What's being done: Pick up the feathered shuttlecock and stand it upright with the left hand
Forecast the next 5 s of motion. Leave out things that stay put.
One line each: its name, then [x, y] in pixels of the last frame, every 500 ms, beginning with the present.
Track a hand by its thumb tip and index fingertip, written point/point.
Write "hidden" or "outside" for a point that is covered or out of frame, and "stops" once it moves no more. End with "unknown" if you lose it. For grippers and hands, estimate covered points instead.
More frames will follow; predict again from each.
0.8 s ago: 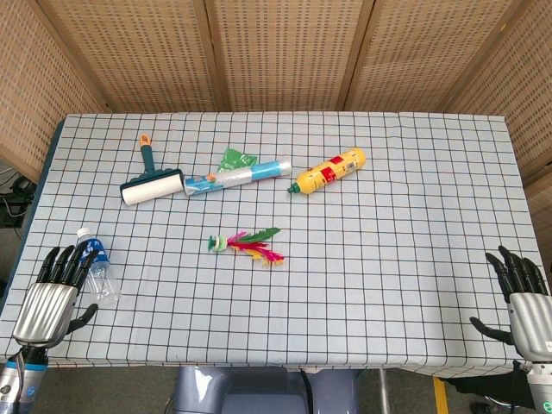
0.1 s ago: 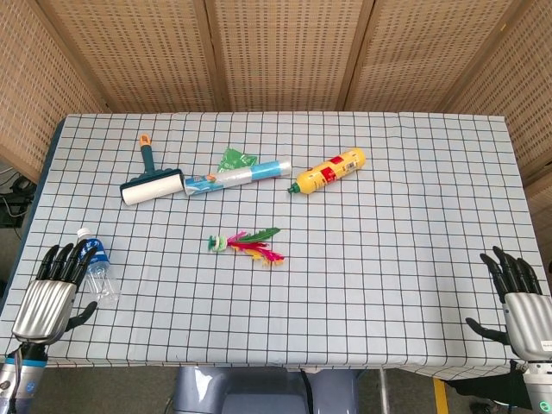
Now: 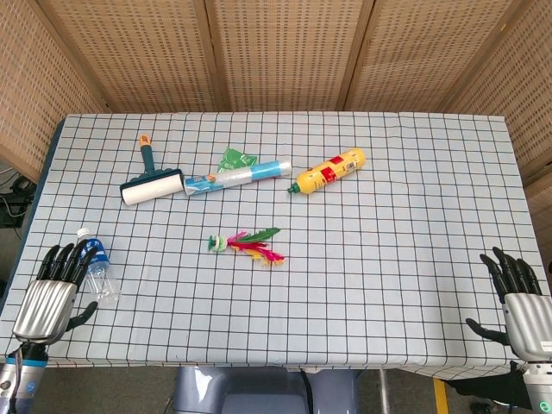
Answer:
colorful feathered shuttlecock: [248, 245] [248, 245] [248, 245] [248, 245] [248, 245] [248, 245] [248, 245] [248, 245] [246, 246] [239, 240] [212, 229]
left robot hand: [96, 304]/[97, 248] [112, 297]/[117, 243] [161, 264]/[175, 216] [219, 249]/[229, 224] [242, 248]/[252, 229] [255, 250]/[266, 234] [260, 251]/[270, 239] [256, 250]/[263, 242] [253, 250]/[259, 244] [246, 243]/[253, 236] [213, 230]/[221, 216]
right robot hand: [467, 320]/[481, 255] [472, 319]/[488, 254] [477, 316]/[495, 252] [481, 313]/[501, 250] [483, 311]/[505, 249] [485, 310]/[509, 248] [486, 310]/[511, 248] [486, 310]/[512, 248] [485, 310]/[511, 248] [484, 310]/[511, 247] [480, 312]/[505, 248]
human hand: outside outside [504, 385]/[504, 401] [486, 377]/[479, 398] [496, 373]/[479, 388] [518, 377]/[498, 388] [542, 392]/[527, 402] [545, 398]/[537, 408] [545, 402]/[539, 409] [546, 406]/[540, 411] [546, 407]/[540, 412]

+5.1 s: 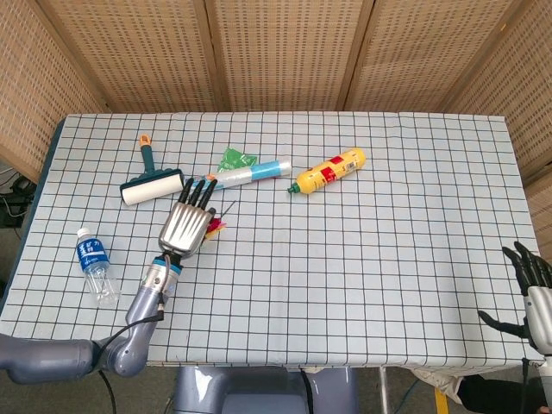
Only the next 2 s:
colorful feathered shuttlecock: [205, 227] [187, 229] [188, 229] [183, 232] [176, 236]
left robot hand: [205, 227]/[213, 212] [182, 229]/[189, 212] [179, 242]/[187, 204] [164, 255]/[169, 203] [142, 265]/[143, 210]

